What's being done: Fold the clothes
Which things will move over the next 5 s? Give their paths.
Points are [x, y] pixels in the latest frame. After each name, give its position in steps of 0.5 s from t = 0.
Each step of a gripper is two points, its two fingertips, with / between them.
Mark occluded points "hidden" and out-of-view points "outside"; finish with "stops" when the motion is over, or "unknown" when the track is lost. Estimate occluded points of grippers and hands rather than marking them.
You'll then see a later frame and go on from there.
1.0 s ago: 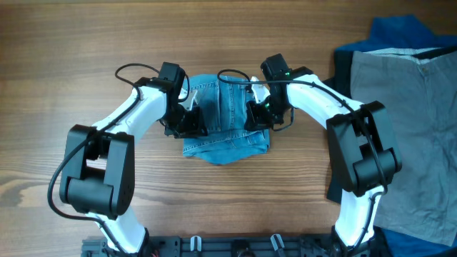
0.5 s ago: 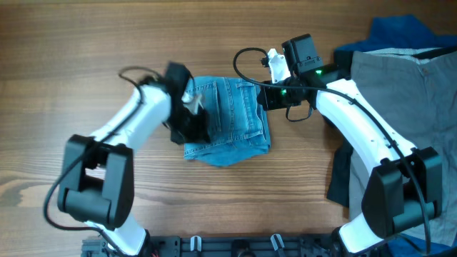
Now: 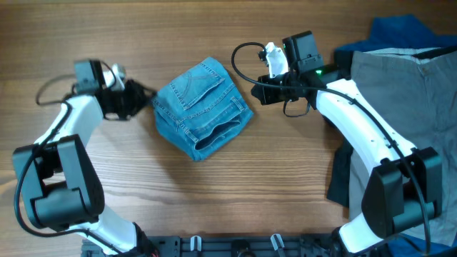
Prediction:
folded blue denim shorts: [202, 109] [202, 109] [180, 104] [139, 94] [99, 83] [88, 81] stops
robot's left gripper: [152, 101]/[157, 95] [163, 144]/[180, 122] [185, 132]/[186, 130] [89, 106]/[90, 103] [60, 106]/[82, 80] [80, 126]/[126, 124] [80, 128]/[126, 125] [80, 128]/[126, 124] [80, 128]/[126, 124] [86, 143]/[136, 147] [107, 126]/[152, 134]
robot's right gripper: [252, 92]/[254, 91] [235, 108]/[236, 107] [239, 117]/[240, 117] [250, 86]/[252, 85] [249, 68]/[263, 62] [308, 123]/[350, 104] [321, 121]/[368, 105] [307, 142]/[346, 127] [303, 141]/[339, 128] stops

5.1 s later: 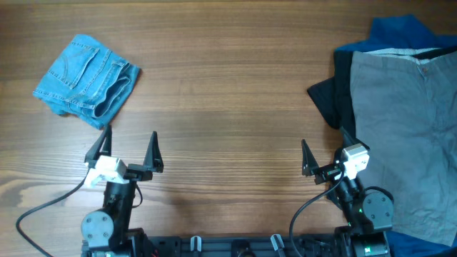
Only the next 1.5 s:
robot's left gripper: [110, 125]/[152, 132] [120, 135]/[157, 137] stops
robot's right gripper: [303, 141]/[339, 128] [303, 141]/[339, 128] [307, 139]/[344, 128] [312, 137]/[350, 127]

